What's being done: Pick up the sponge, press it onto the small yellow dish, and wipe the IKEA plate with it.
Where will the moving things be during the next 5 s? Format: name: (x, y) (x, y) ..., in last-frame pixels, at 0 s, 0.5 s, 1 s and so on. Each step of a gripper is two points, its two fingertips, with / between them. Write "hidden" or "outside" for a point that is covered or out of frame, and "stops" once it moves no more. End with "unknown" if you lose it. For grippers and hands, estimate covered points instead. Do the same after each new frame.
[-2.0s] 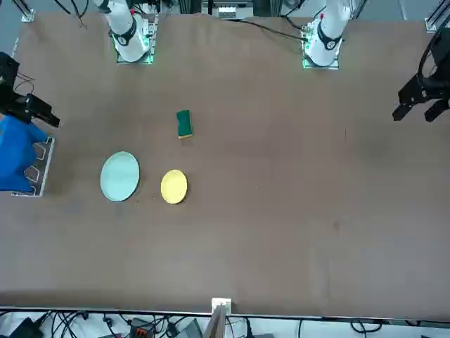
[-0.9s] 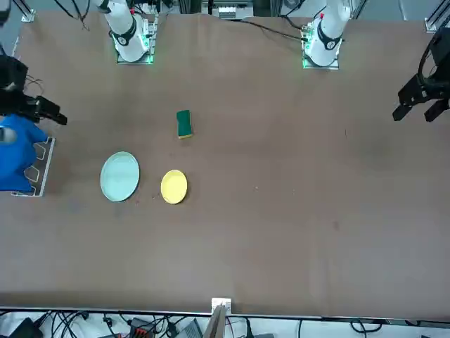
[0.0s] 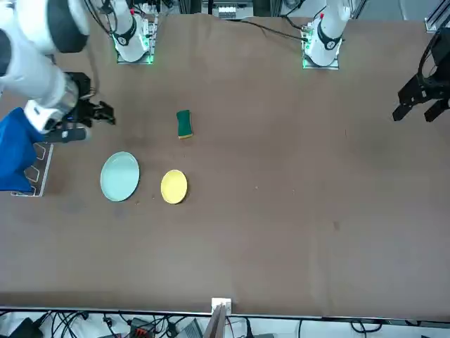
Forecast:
left gripper: (97, 124)/(114, 123) (118, 128)/(138, 127) (142, 128)/(161, 127) (153, 127)/(172, 126) (163, 126)/(183, 124) (174, 125)/(193, 123) (175, 125)/(194, 123) (176, 125)/(195, 123) (176, 125)/(194, 123) (178, 125)/(192, 123) (180, 125)/(190, 124)

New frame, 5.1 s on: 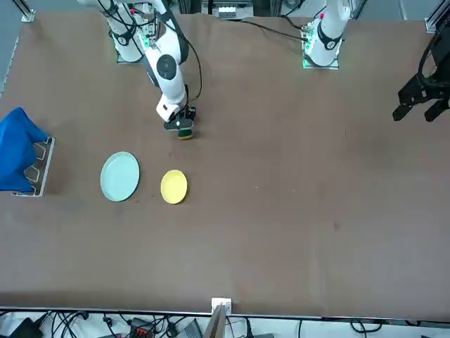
green and yellow sponge: (184, 125) (182, 124) (173, 132) (166, 150) (164, 169) (168, 177) (172, 184) (171, 185) (170, 186) (173, 184) (174, 184)
left gripper: (180, 125)/(190, 124) (178, 124)/(188, 123) (168, 132)/(179, 132) (161, 150)/(171, 149) (159, 168)/(170, 168) (163, 176)/(173, 176) (167, 184)/(177, 184) (166, 185)/(176, 184) (165, 186)/(176, 185) (168, 184)/(178, 184) (169, 184)/(179, 184)

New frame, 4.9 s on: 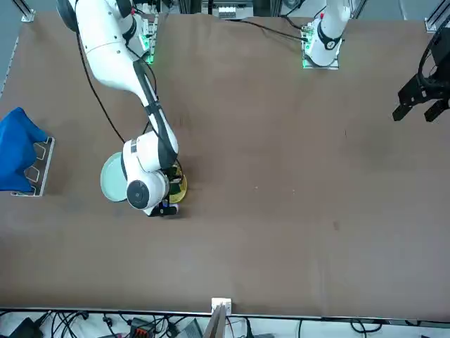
green and yellow sponge: (174, 184) (174, 184) (174, 184) (175, 185) (175, 185) (175, 185) (175, 187) (171, 192) (152, 189) (130, 182) (123, 174)
left gripper: (169, 184)/(179, 184) (169, 184)/(179, 184) (169, 184)/(180, 184) (170, 185)/(180, 184) (170, 185)/(180, 184) (170, 185)/(180, 184) (170, 187)/(181, 186) (165, 190)/(176, 189) (146, 188)/(157, 187) (124, 181)/(136, 180) (118, 173)/(129, 172)

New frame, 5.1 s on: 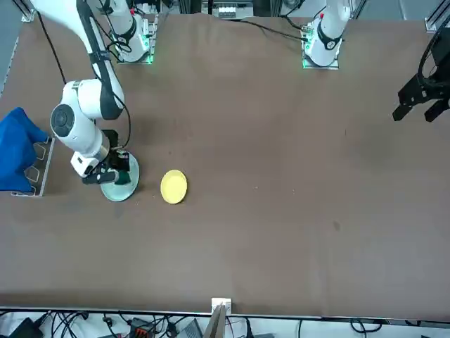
green and yellow sponge: (122, 172) (121, 167) (123, 168) (124, 168) (124, 168) (122, 168) (115, 171) (113, 177) (117, 180) (127, 180) (132, 180)
left gripper: (116, 170)/(127, 170) (116, 166)/(127, 166) (118, 167)/(128, 167) (119, 168)/(130, 167) (120, 168)/(130, 167) (117, 168)/(128, 167) (110, 171)/(120, 169) (108, 177)/(118, 175) (112, 180)/(122, 178) (122, 180)/(132, 179) (127, 180)/(137, 178)

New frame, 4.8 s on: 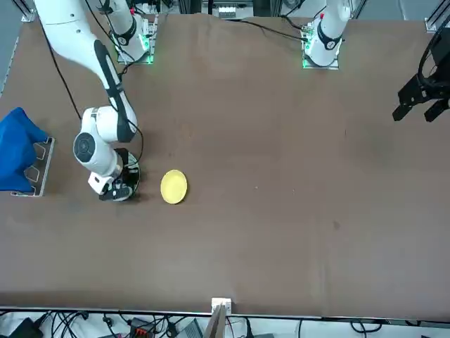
green and yellow sponge: (131, 180) (132, 179) (131, 175) (122, 172) (112, 169) (109, 172) (114, 180) (119, 185) (122, 182) (122, 175) (114, 170)
left gripper: (127, 180)/(137, 179) (127, 179)/(138, 177) (127, 174)/(137, 173) (117, 171)/(127, 170) (107, 169)/(117, 167) (104, 172)/(115, 170) (109, 180)/(120, 178) (114, 186)/(125, 183) (117, 182)/(128, 180) (117, 175)/(128, 172) (109, 170)/(120, 168)

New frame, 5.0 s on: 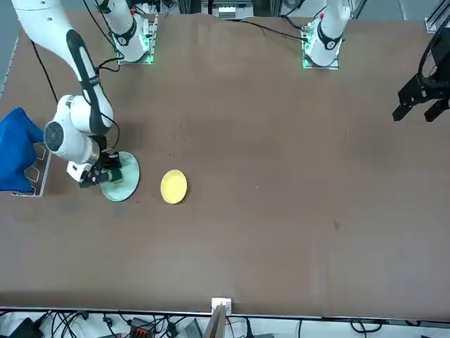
green and yellow sponge: (114, 170) (109, 175) (109, 179) (112, 183) (110, 176) (120, 156) (142, 138) (172, 130) (176, 132) (178, 128) (180, 124)
left gripper: (109, 170)/(120, 168) (104, 175)/(114, 172) (104, 179)/(115, 177) (107, 183)/(117, 180) (105, 175)/(116, 173) (115, 156)/(126, 153) (137, 137)/(148, 135) (167, 127)/(179, 128) (172, 130)/(182, 130) (173, 126)/(184, 126) (175, 122)/(185, 123)

